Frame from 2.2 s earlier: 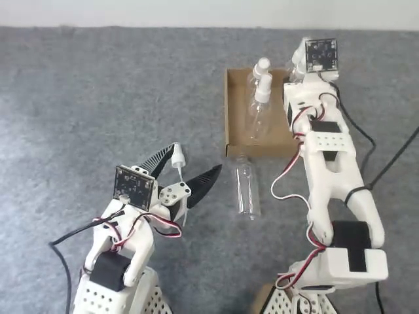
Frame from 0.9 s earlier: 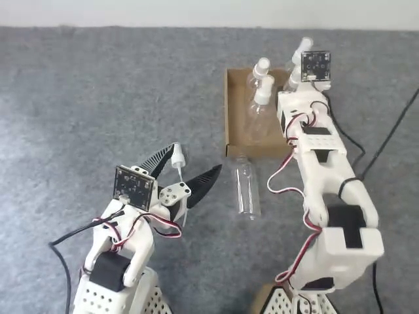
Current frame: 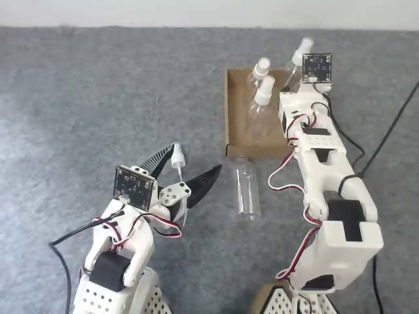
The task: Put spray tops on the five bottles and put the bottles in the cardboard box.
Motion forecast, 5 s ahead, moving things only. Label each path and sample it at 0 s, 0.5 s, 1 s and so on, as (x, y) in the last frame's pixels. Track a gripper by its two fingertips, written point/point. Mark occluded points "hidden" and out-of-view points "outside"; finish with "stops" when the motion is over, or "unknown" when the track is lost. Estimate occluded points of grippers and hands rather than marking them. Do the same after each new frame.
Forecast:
clear plastic bottle: (247, 188) (247, 188) (247, 188) (247, 188) (247, 188) (247, 188) (247, 188) (245, 187) hidden (371, 185) (376, 187)
left gripper: (175, 143)/(222, 164) (175, 143)/(222, 164) (175, 143)/(222, 164) (175, 143)/(222, 164) (168, 141)/(212, 159) (150, 136)/(188, 147) (132, 131)/(163, 134) (125, 130)/(153, 129) (125, 130)/(153, 129) (119, 131)/(147, 129) (129, 139)/(157, 138)
right gripper: (287, 86)/(318, 90) (287, 88)/(319, 91) (290, 72)/(323, 75) (293, 58)/(326, 61) (286, 67)/(319, 68) (262, 109)/(294, 104) (238, 152)/(269, 141) (231, 181)/(256, 172) (244, 184)/(265, 177) (318, 186)/(338, 177) (367, 193)/(386, 182)

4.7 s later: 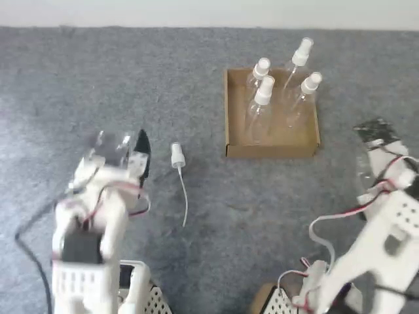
clear plastic bottle: (371, 185) (380, 188) (386, 190) (387, 191) (388, 192) hidden hidden hidden hidden hidden hidden
white spray top with tube: (181, 175) (181, 175) (181, 175) (177, 178) (176, 186) (181, 203) (181, 203) (181, 202) (181, 202) (164, 183) (117, 155)
left gripper: (115, 132)/(143, 129) (138, 144)/(167, 144) (158, 153)/(182, 155) (168, 157)/(184, 160) (176, 164)/(188, 168) (185, 177)/(196, 183) (185, 177)/(196, 183) (185, 177)/(196, 183) (185, 177)/(196, 183) (165, 152)/(179, 156) (103, 129)/(128, 125)
right gripper: (361, 189)/(382, 179) (370, 196)/(389, 184) (375, 201)/(394, 187) (375, 202)/(394, 188) (375, 197)/(393, 185) (374, 184)/(393, 172) (371, 183)/(390, 171) (369, 182)/(387, 170) (370, 175)/(389, 164) (335, 144)/(357, 133) (241, 163)/(263, 146)

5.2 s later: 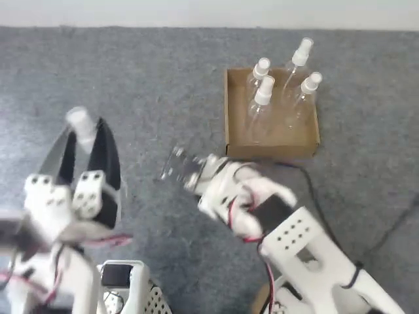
clear plastic bottle: hidden hidden (194, 194) (194, 195) (195, 196) (195, 196) (204, 189) (206, 187) (209, 185) (212, 182) (216, 179)
white spray top with tube: (94, 145) (101, 156) (131, 138) (132, 137) (130, 136) (144, 143) (186, 163) (192, 165) (198, 166) (202, 165) (204, 162)
left gripper: (71, 124)/(101, 117) (77, 142)/(106, 132) (104, 123)/(131, 115) (107, 122)/(134, 113) (103, 121)/(130, 112) (120, 125)/(144, 117) (171, 150)/(194, 148) (178, 150)/(201, 150) (185, 149)/(208, 152) (183, 149)/(210, 155) (176, 149)/(210, 159)
right gripper: (195, 188)/(215, 166) (178, 200)/(197, 172) (174, 195)/(189, 171) (174, 195)/(189, 172) (174, 196)/(190, 172) (174, 196)/(189, 173) (184, 186)/(202, 165) (187, 182)/(206, 162) (191, 178)/(211, 160) (191, 174)/(212, 156) (191, 170)/(211, 152)

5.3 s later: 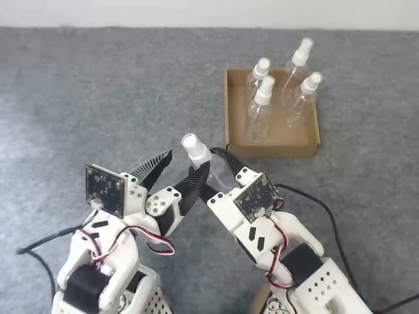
clear plastic bottle: (218, 177) (218, 178) (218, 179) (221, 176) (237, 138) (240, 118) (227, 126) (237, 126) (271, 122) (299, 109) (295, 107)
white spray top with tube: (205, 160) (205, 161) (205, 162) (208, 159) (226, 115) (230, 92) (218, 101) (229, 103) (268, 99) (301, 86) (297, 85)
left gripper: (172, 150)/(210, 161) (140, 136)/(182, 142) (138, 129)/(181, 134) (157, 134)/(198, 144) (169, 140)/(207, 153) (176, 142)/(214, 159) (175, 140)/(217, 162) stops
right gripper: (191, 167)/(211, 149) (191, 168)/(211, 150) (192, 169)/(211, 151) (195, 167)/(214, 149) (211, 125)/(237, 110) (214, 104)/(244, 91) (203, 115)/(232, 102) (215, 114)/(243, 104) (251, 103)/(279, 98) (280, 82)/(312, 83) (278, 80)/(308, 80)

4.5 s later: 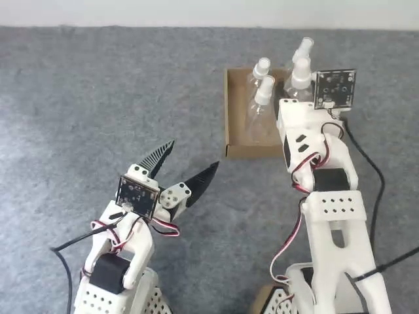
clear plastic bottle: (299, 109) (295, 107) (298, 114) (300, 122) (299, 125) (296, 127) (296, 128) (297, 128) (298, 129) (300, 132) (302, 135)
white spray top with tube: (301, 86) (297, 85) (300, 93) (303, 101) (301, 105) (298, 108) (298, 109) (299, 109) (300, 111) (303, 116) (306, 122)
right gripper: (280, 82)/(312, 83) (278, 80)/(308, 80) (282, 90)/(310, 91) (286, 99)/(313, 101) (285, 104)/(312, 105) (282, 107)/(309, 109) (282, 108)/(310, 110) (283, 107)/(312, 110) (285, 108)/(316, 111) (288, 103)/(321, 106) (293, 95)/(327, 99)

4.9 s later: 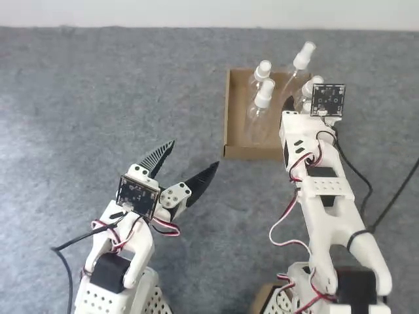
left gripper: (175, 139)/(219, 161) (175, 139)/(219, 161) (166, 138)/(212, 157) (127, 152)/(153, 156) (132, 172)/(143, 171) (134, 181)/(141, 180) (137, 197)/(144, 197) stops
right gripper: (291, 96)/(325, 99) (299, 94)/(335, 97) (302, 129)/(338, 130) (295, 169)/(318, 165) (295, 190)/(305, 188) (312, 195)/(319, 195) (308, 215)/(315, 214) stops

